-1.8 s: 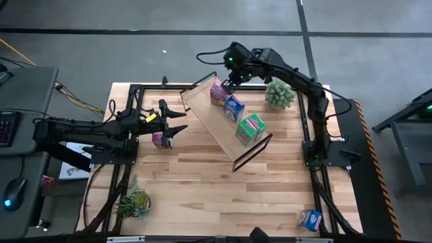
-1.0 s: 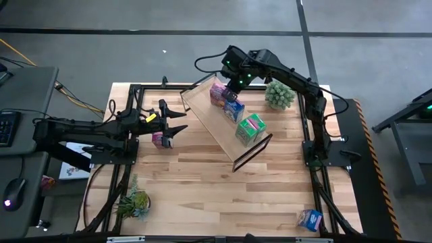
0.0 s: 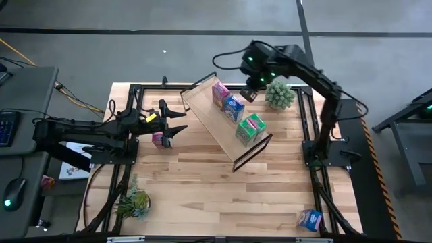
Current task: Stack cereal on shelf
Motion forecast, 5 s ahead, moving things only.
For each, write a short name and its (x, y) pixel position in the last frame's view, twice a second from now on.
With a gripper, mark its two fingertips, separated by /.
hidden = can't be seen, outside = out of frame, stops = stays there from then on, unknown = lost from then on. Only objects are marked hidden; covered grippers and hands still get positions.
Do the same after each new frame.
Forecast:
pink cereal box: (162, 140) (162, 140) (162, 140) (162, 140) (162, 140) (162, 140) (162, 140) (163, 139) (164, 138) (165, 131) (177, 122)
robot's left gripper: (187, 115)/(188, 125) (187, 116)/(188, 126) (187, 114)/(188, 124) (172, 122)/(175, 136) (163, 127)/(163, 142) (163, 128)/(162, 143) (158, 131)/(158, 145) (161, 131)/(161, 145) (161, 135)/(161, 143) (161, 130)/(161, 136) (184, 103)/(183, 110)
robot's right gripper: (247, 87)/(247, 87) (267, 112)/(267, 112) (265, 117)/(265, 117) (264, 123)/(264, 123) stops

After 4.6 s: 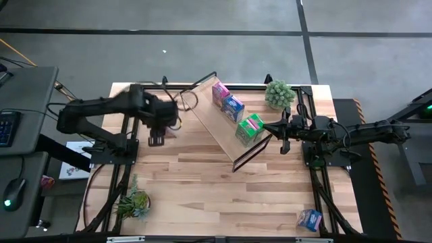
pink cereal box: (165, 130) (180, 121) (194, 112) (209, 103) hidden hidden hidden hidden hidden hidden (209, 101)
robot's left gripper: (163, 126)/(163, 132) (190, 104)/(188, 110) (205, 106)/(201, 111) (207, 105)/(203, 110) (210, 101)/(203, 109) (208, 93)/(201, 101) (208, 92)/(201, 100) (210, 92)/(203, 100) (210, 89)/(203, 97) (197, 72)/(198, 83) (192, 82)/(193, 82)

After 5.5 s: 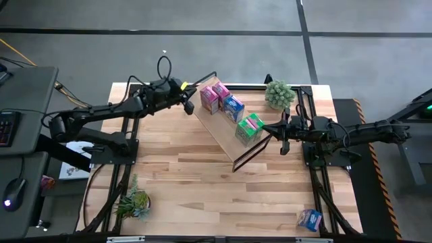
robot's left gripper: (196, 89)/(196, 89) (204, 93)/(204, 93) (205, 94)/(205, 94) (188, 76)/(188, 76) (182, 102)/(182, 102) (184, 109)/(184, 109) (183, 109)/(183, 109) (184, 113)/(184, 113) stops
robot's right gripper: (262, 127)/(262, 127) (262, 127)/(262, 127) (262, 127)/(262, 127) (262, 127)/(262, 127) (277, 124)/(276, 123) (264, 121)/(267, 111) (279, 179)/(291, 175) (297, 213)/(312, 212) (301, 230)/(316, 229) (305, 231)/(320, 229) (301, 224)/(316, 223)

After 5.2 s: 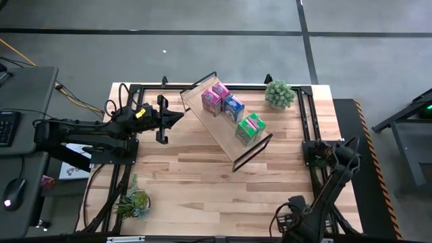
blue cereal box: hidden hidden (304, 205) (283, 192) (268, 186) (267, 186) (266, 186) (263, 186) stops
robot's right gripper: (298, 221)/(312, 219) (297, 217)/(310, 215) (298, 213)/(299, 212) (277, 200)/(277, 200) (269, 194)/(269, 194) (289, 190)/(289, 190) (282, 185)/(282, 185) (278, 174)/(278, 174) (282, 180)/(282, 180) (277, 186)/(277, 186) (276, 179)/(276, 179)

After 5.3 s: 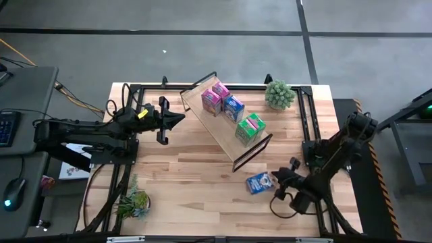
blue cereal box: (260, 183) (260, 182) (259, 181) (259, 181) (259, 181) (259, 181) (259, 181) (259, 181) (259, 182) (243, 188) (234, 190)
robot's right gripper: (272, 173)/(272, 173) (270, 169)/(270, 169) (271, 166)/(271, 166) (270, 171)/(270, 171) (267, 172)/(267, 172) (265, 173)/(265, 173) (261, 179)/(261, 179) (266, 183)/(266, 183) (266, 183)/(266, 183) (245, 191)/(245, 191) (244, 195)/(244, 195)

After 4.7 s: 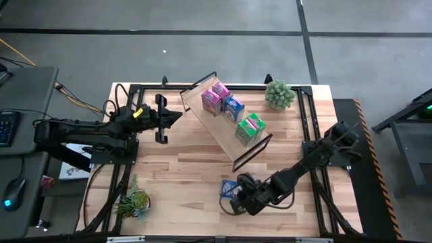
blue cereal box: (234, 190) (234, 190) (234, 190) (234, 190) (234, 190) (239, 192) (246, 194) stops
robot's right gripper: (234, 199)/(234, 199) (245, 192)/(245, 192) (248, 191)/(248, 190) (248, 189)/(248, 189) (246, 193)/(246, 193) (251, 196)/(251, 196) (252, 196)/(252, 196) (265, 193)/(265, 193) (244, 175)/(244, 175) (243, 179)/(249, 171) (246, 192)/(258, 190)

